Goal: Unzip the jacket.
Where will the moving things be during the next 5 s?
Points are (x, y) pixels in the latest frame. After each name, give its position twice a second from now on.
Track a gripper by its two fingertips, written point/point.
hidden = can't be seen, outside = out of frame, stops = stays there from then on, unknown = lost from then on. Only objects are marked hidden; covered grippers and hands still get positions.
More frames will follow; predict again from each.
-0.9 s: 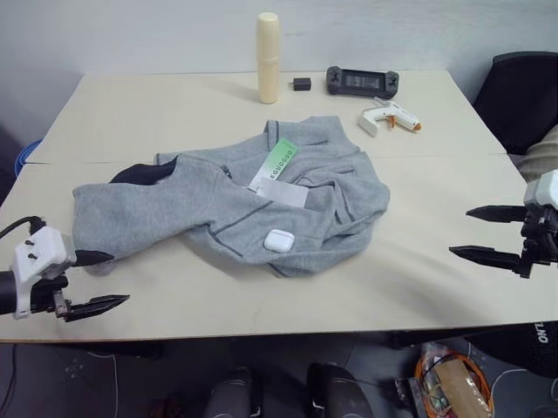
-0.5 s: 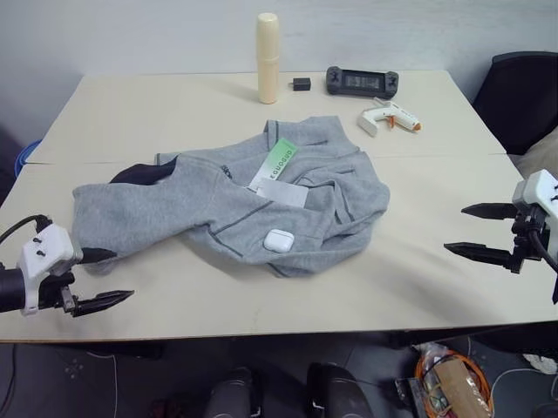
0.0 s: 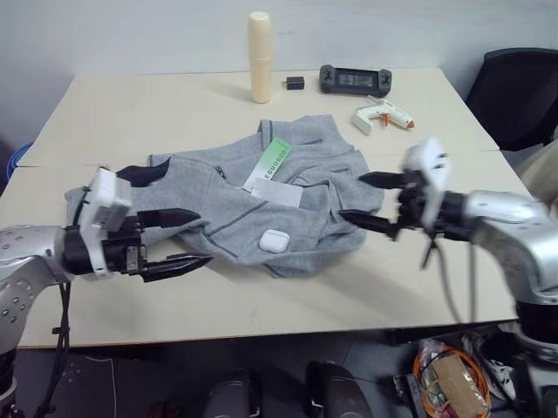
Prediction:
grey zip-up hooded jacket: (238, 199) (238, 199) (238, 199) (242, 199) (239, 198) (235, 197) (230, 197) (233, 224) (240, 258) (244, 278) (244, 280)
white earbuds case: (274, 241) (274, 241) (277, 241) (439, 229) (480, 233) (480, 241) (480, 249) (475, 248) (475, 248) (480, 252) (482, 253)
green and white paper tags: (273, 173) (273, 173) (273, 173) (276, 174) (275, 174) (272, 173) (269, 172) (270, 205) (274, 246) (278, 265) (279, 264)
left gripper: (201, 216)/(214, 257) (205, 225)/(214, 268) (211, 220)/(218, 263) (236, 220)/(242, 264) (234, 229)/(238, 263) (224, 240)/(226, 261) (214, 251)/(214, 259) (194, 284)/(193, 291) (170, 326)/(168, 334) (170, 328)/(165, 343) (190, 285)/(182, 314)
right gripper: (357, 178)/(338, 212) (283, 218)/(268, 249) (271, 231)/(259, 253) (431, 224)/(418, 234) (441, 211)/(433, 227) (404, 197)/(403, 223) (367, 184)/(372, 220) (377, 234)/(381, 262) (392, 298)/(396, 315) (376, 304)/(376, 327) (332, 265)/(327, 297)

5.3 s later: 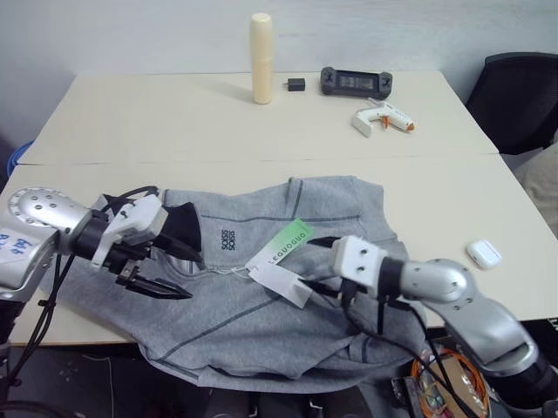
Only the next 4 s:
white earbuds case: (484, 254) (481, 253) (478, 250) (474, 248) hidden hidden (471, 248) (467, 246) (472, 248)
green and white paper tags: (280, 263) (279, 259) (276, 255) (273, 250) (312, 231) (359, 208) (435, 200) (415, 229) (420, 236)
left gripper: (202, 259)/(193, 296) (213, 253)/(205, 286) (220, 251)/(213, 283) (226, 248)/(220, 280) (223, 247)/(222, 269) (220, 246)/(227, 258) (214, 250)/(221, 261) (209, 252)/(217, 263) (175, 234)/(174, 263)
right gripper: (306, 242)/(298, 280) (286, 247)/(285, 284) (274, 240)/(278, 276) (262, 234)/(272, 268) (331, 223)/(335, 241) (413, 206)/(412, 212) (478, 201)/(473, 223) (511, 190)/(500, 214) (496, 205)/(476, 232)

